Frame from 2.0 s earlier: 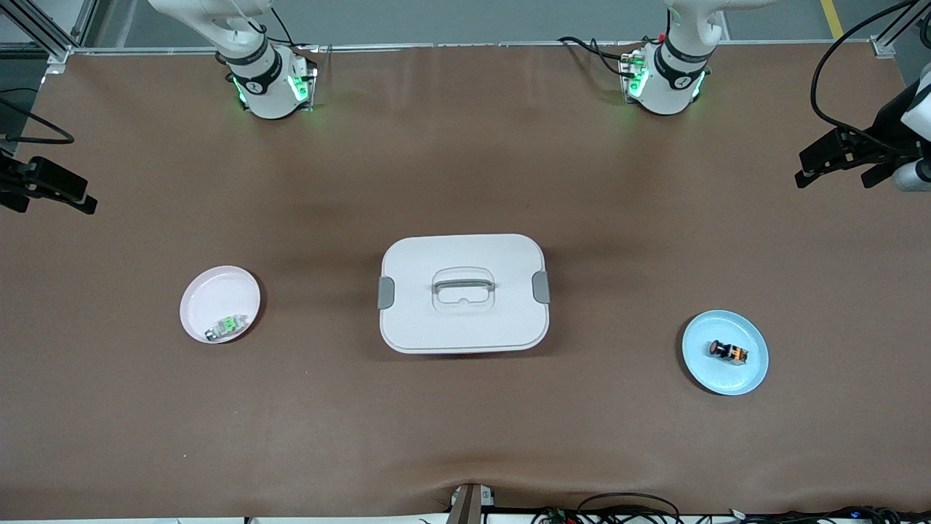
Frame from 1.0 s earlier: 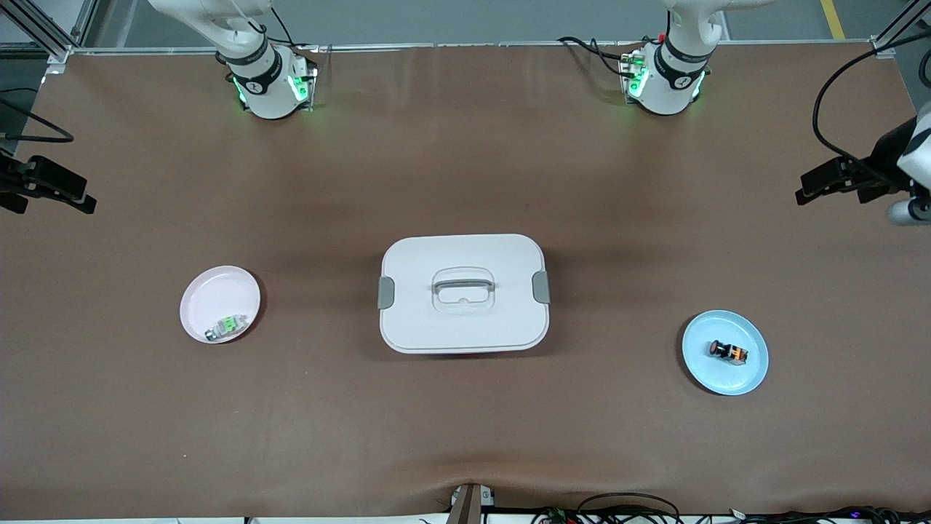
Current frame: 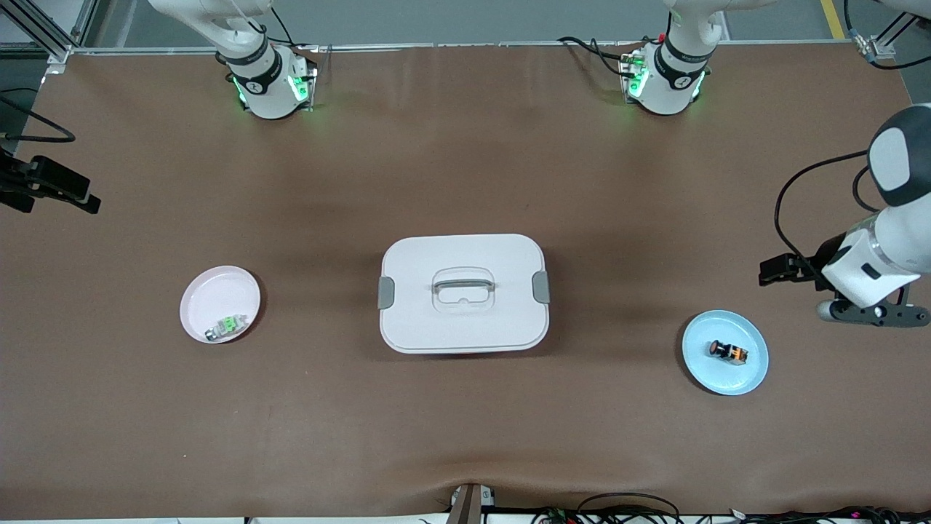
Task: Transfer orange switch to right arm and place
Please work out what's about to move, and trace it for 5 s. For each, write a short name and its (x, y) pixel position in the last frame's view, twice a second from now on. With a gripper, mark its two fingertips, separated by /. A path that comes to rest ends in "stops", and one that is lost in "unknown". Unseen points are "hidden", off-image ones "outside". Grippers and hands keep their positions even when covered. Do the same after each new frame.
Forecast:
orange and black switch: (729, 352) (729, 352) (729, 352) (729, 352) (729, 352) (729, 352) (729, 352) (729, 352) (729, 352) (729, 352) (752, 338)
robot's left gripper: (763, 282)/(814, 287) (759, 310)/(809, 317) (746, 317)/(794, 325) (738, 336)/(783, 349) (729, 351)/(771, 366) (720, 351)/(760, 366) (713, 344)/(752, 359) (710, 342)/(747, 357) (713, 345)/(742, 357) (713, 347)/(741, 357) (738, 335)/(769, 341)

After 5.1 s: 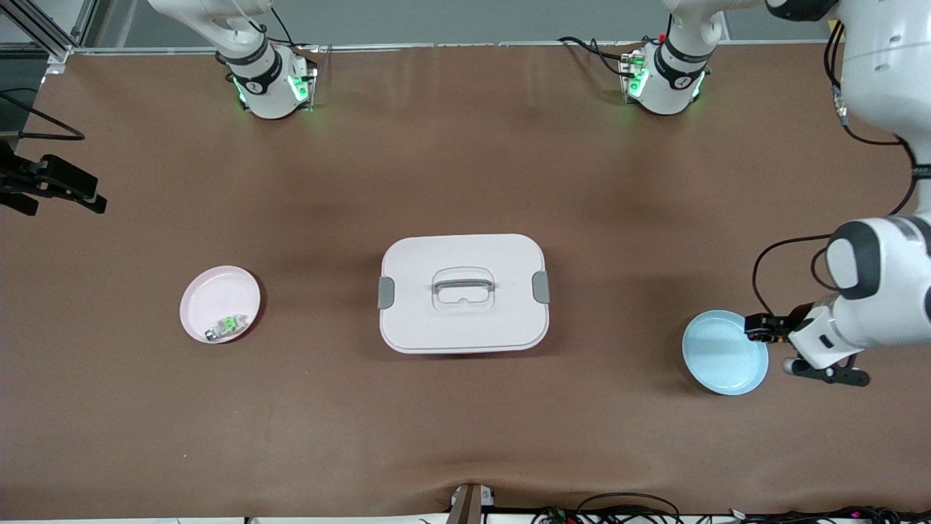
orange and black switch: (759, 333) (762, 326) (742, 321) (697, 297) (641, 266) (552, 237) (460, 215) (410, 210) (397, 213) (392, 209) (388, 207)
robot's left gripper: (748, 330)/(780, 335) (757, 324)/(788, 318) (736, 324)/(758, 303) (681, 315)/(692, 284) (621, 291)/(627, 254) (545, 268)/(545, 226) (446, 241)/(441, 198) (397, 244)/(390, 205) (390, 241)/(386, 205) (380, 232)/(380, 197) (381, 232)/(381, 197)
robot's right gripper: (38, 209)/(102, 207) (35, 210)/(99, 208) (27, 217)/(93, 216) (22, 220)/(88, 219) (57, 201)/(116, 195) (154, 215)/(192, 206) (253, 193)/(288, 177) (315, 175)/(355, 151) (331, 204)/(370, 182) (347, 212)/(387, 192) (361, 211)/(400, 190)

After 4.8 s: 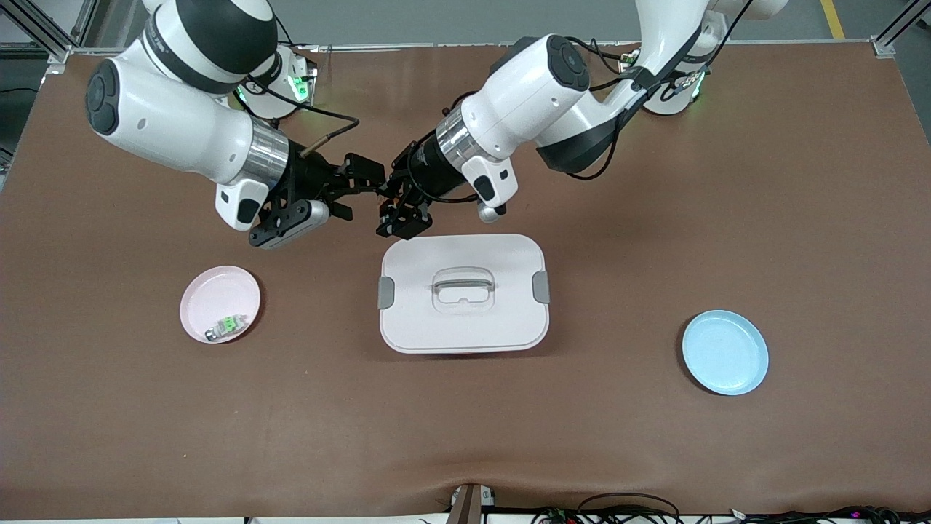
orange and black switch: (388, 207) (388, 207) (386, 205) (386, 205) (386, 205) (386, 205) (360, 224) (322, 251) (281, 275) (245, 289) (227, 293)
robot's left gripper: (381, 232)/(381, 197) (383, 233)/(383, 198) (380, 230)/(381, 196) (380, 230)/(381, 196) (380, 230)/(381, 196) (380, 231)/(381, 195) (384, 235)/(384, 189) (404, 231)/(414, 189) (447, 233)/(474, 199) (520, 234)/(561, 210) (603, 250)/(652, 237)
robot's right gripper: (355, 214)/(394, 193) (366, 214)/(405, 193) (371, 220)/(410, 200) (384, 220)/(406, 206) (388, 218)/(405, 207) (388, 218)/(405, 207) (376, 230)/(393, 217) (308, 264)/(322, 247) (274, 281)/(285, 262) (239, 296)/(246, 277) (224, 299)/(229, 281)

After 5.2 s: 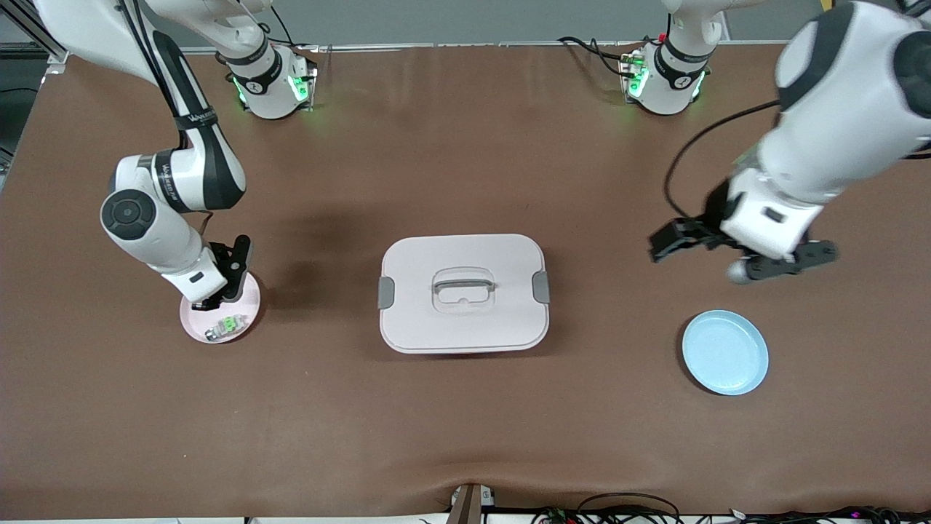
robot's left gripper: (653, 256)/(703, 245) (754, 263)/(808, 256) (792, 257)/(848, 252) (794, 249)/(850, 242) (788, 221)/(845, 214) (826, 209)/(882, 205) (820, 209)/(878, 206) (814, 209)/(872, 207) (810, 209)/(869, 207) stops
robot's right gripper: (223, 300)/(227, 282) (214, 298)/(217, 282) (212, 299)/(217, 283) (212, 303)/(216, 287) (215, 306)/(219, 291) (217, 307)/(220, 291) (211, 314)/(221, 280) (171, 307)/(194, 274) (145, 279)/(183, 253) (153, 251)/(198, 244) (144, 236)/(193, 233)

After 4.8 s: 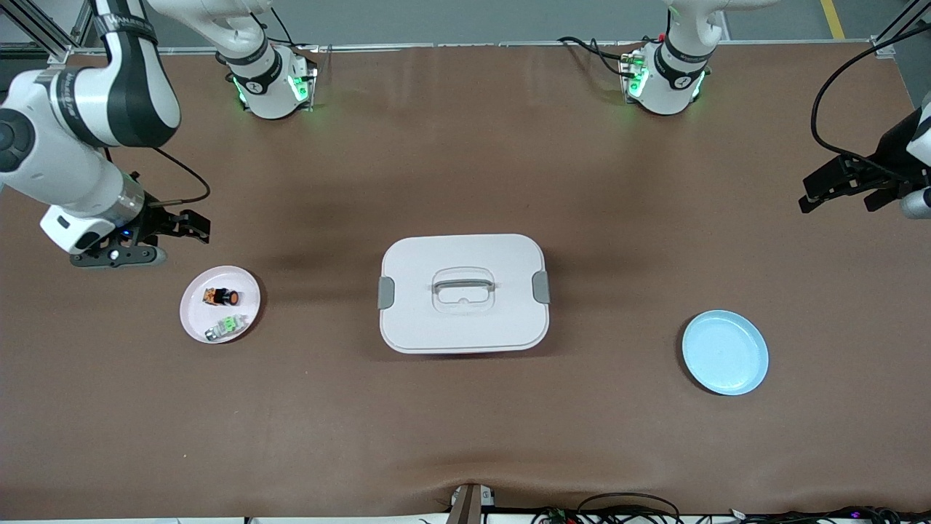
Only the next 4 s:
robot's right gripper: (157, 242)/(204, 239) (104, 227)/(159, 225) (82, 224)/(140, 224) (58, 213)/(120, 212) (31, 205)/(96, 200) (22, 202)/(88, 196) (24, 202)/(90, 195) (23, 201)/(88, 195) (29, 190)/(91, 189)

